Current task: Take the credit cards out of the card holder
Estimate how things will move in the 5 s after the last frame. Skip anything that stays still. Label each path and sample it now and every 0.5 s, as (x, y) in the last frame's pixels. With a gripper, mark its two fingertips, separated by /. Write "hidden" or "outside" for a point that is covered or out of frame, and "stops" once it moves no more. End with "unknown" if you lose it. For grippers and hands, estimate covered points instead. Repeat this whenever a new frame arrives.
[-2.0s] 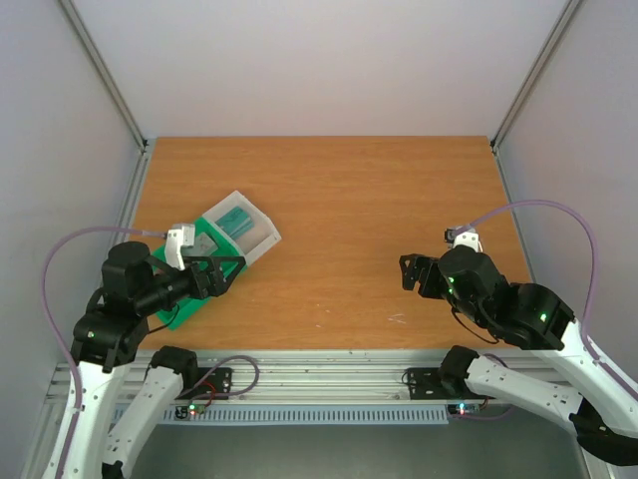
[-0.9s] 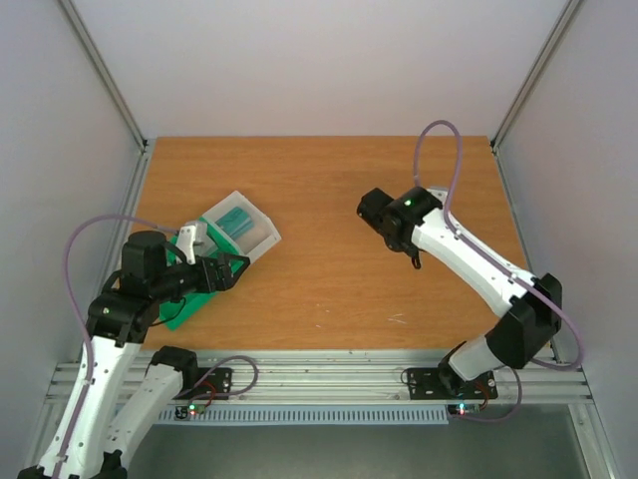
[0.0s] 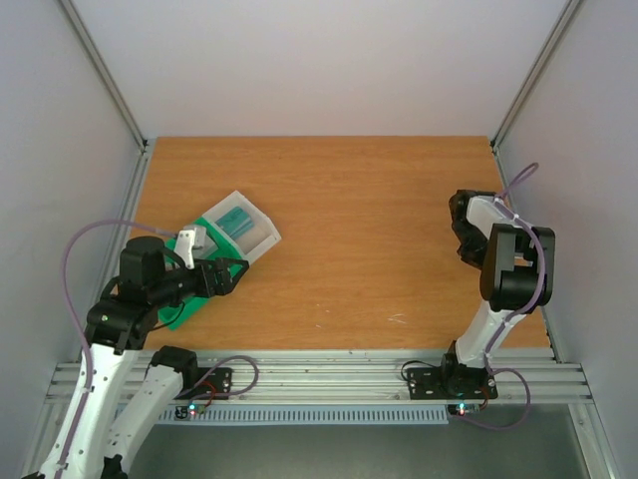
pink card holder: hidden hidden hidden hidden (442, 259) (394, 268) (358, 279) (357, 279) (356, 278) (351, 275) (342, 278)
robot's left gripper: (219, 264)/(248, 264) (219, 264)/(247, 264) (218, 264)/(247, 264) (217, 263)/(246, 264) (218, 264)/(247, 263) (221, 267)/(248, 263) (230, 273)/(255, 268) (257, 280)/(282, 278) (267, 281)/(293, 281) (271, 279)/(294, 279) (290, 282)/(311, 282)
robot's right gripper: (486, 270)/(502, 278) (486, 281)/(502, 289) (490, 285)/(500, 290) (493, 284)/(493, 284) (447, 257)/(447, 257) (375, 270)/(375, 270) (338, 289)/(349, 285) (365, 275)/(379, 275) (362, 280)/(376, 285) (359, 277)/(361, 278) (351, 279)/(352, 280)

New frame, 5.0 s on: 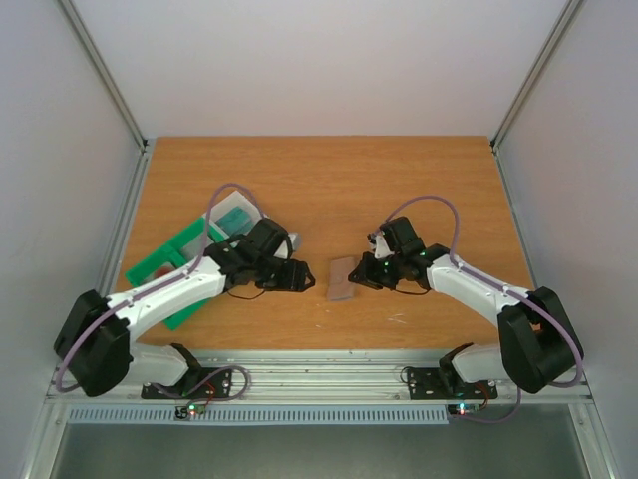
pink card holder: (342, 278) (333, 282) (335, 286) (335, 290) (336, 293) (337, 296) (339, 298) (341, 298) (346, 298) (344, 300) (340, 302)
robot's left gripper: (293, 282)/(314, 283) (318, 284)/(337, 285) (325, 285)/(337, 286) (327, 286)/(334, 287) (326, 290)/(326, 290) (320, 292)/(320, 292) (326, 286)/(326, 286) (325, 287)/(325, 288) (318, 288)/(318, 288) (317, 290)/(317, 290) (311, 292)/(311, 292)
robot's right gripper: (350, 279)/(351, 279) (340, 282)/(341, 282) (343, 286)/(344, 287) (342, 288)/(343, 289) (342, 291)/(343, 291) (344, 297)/(352, 298) (338, 291)/(357, 294) (342, 295)/(359, 297) (362, 297)/(374, 298) (357, 288)/(366, 288) (341, 296)/(346, 296)

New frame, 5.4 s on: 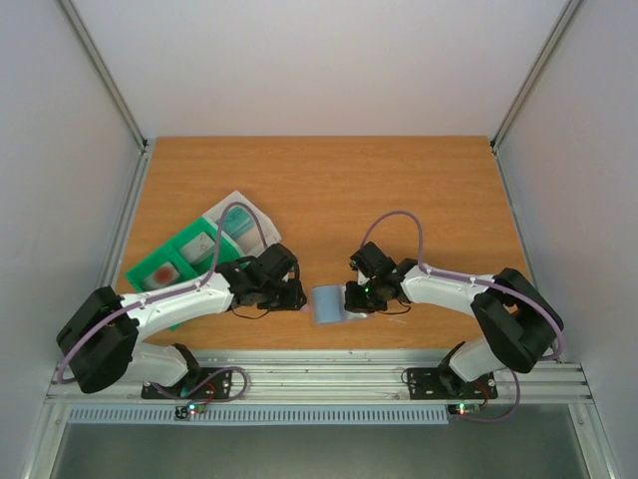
robot's left gripper: (293, 301)/(305, 300) (295, 300)/(309, 298) (305, 302)/(318, 300) (308, 302)/(318, 300) (306, 301)/(315, 299) (315, 293)/(315, 293) (296, 303)/(307, 301) (297, 311)/(305, 310) (308, 304)/(308, 304) stops
robot's right gripper: (346, 307)/(348, 307) (344, 305)/(345, 305) (342, 306)/(346, 306) (338, 309)/(340, 309) (339, 309)/(339, 309) (338, 308)/(340, 308) (338, 308)/(340, 309) (340, 309)/(341, 309) (338, 306)/(351, 308) (324, 303)/(344, 305) (323, 307)/(344, 309)

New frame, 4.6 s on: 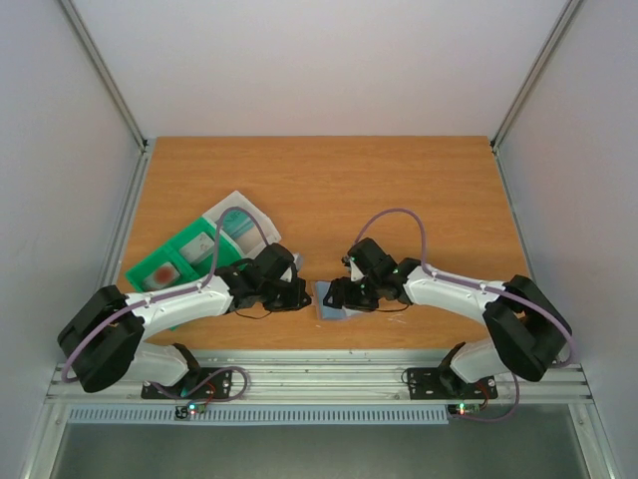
robot's right gripper: (324, 304)/(344, 305) (323, 307)/(343, 309) (334, 307)/(351, 306) (352, 298)/(367, 297) (324, 305)/(345, 302) (325, 307)/(344, 304) (335, 304)/(353, 301) (342, 297)/(362, 294) (320, 302)/(341, 299) (314, 305)/(335, 302) (334, 304)/(350, 301)

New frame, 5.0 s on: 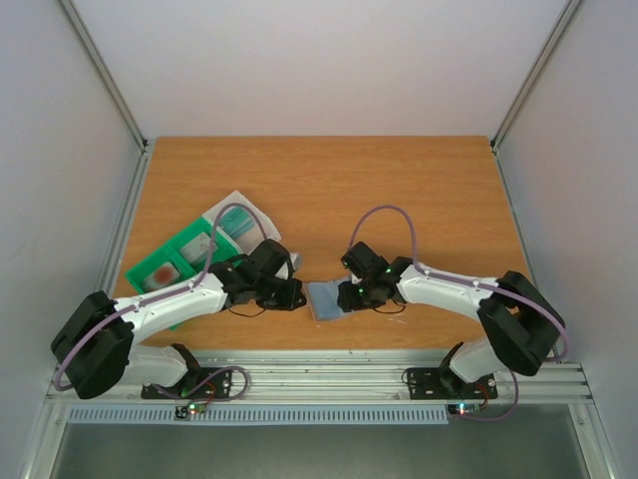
robot's right gripper: (338, 303)/(353, 301) (335, 297)/(351, 295) (316, 294)/(336, 292) (313, 302)/(332, 301) (329, 300)/(344, 299) (347, 297)/(360, 295) (333, 293)/(349, 291) (314, 299)/(334, 297) (312, 304)/(331, 302) stops

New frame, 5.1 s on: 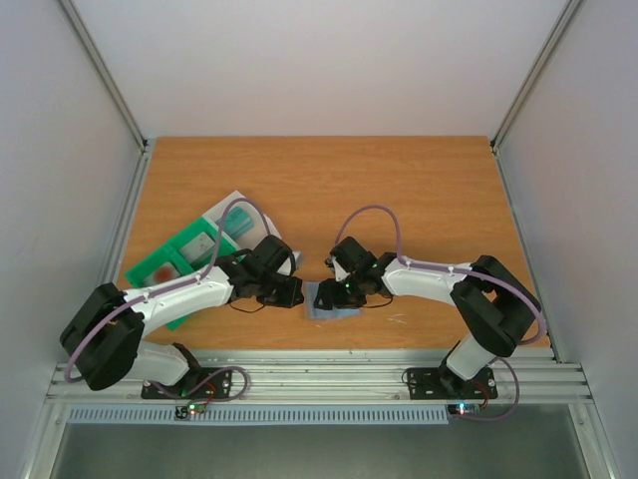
robot's right gripper: (315, 306)/(332, 304) (339, 299)/(356, 296) (336, 290)/(350, 287) (316, 299)/(335, 296) (315, 302)/(332, 300) (319, 300)/(332, 299) (324, 300)/(341, 297) (327, 299)/(348, 296) (329, 298)/(352, 295) (329, 298)/(349, 295) (316, 294)/(338, 292)

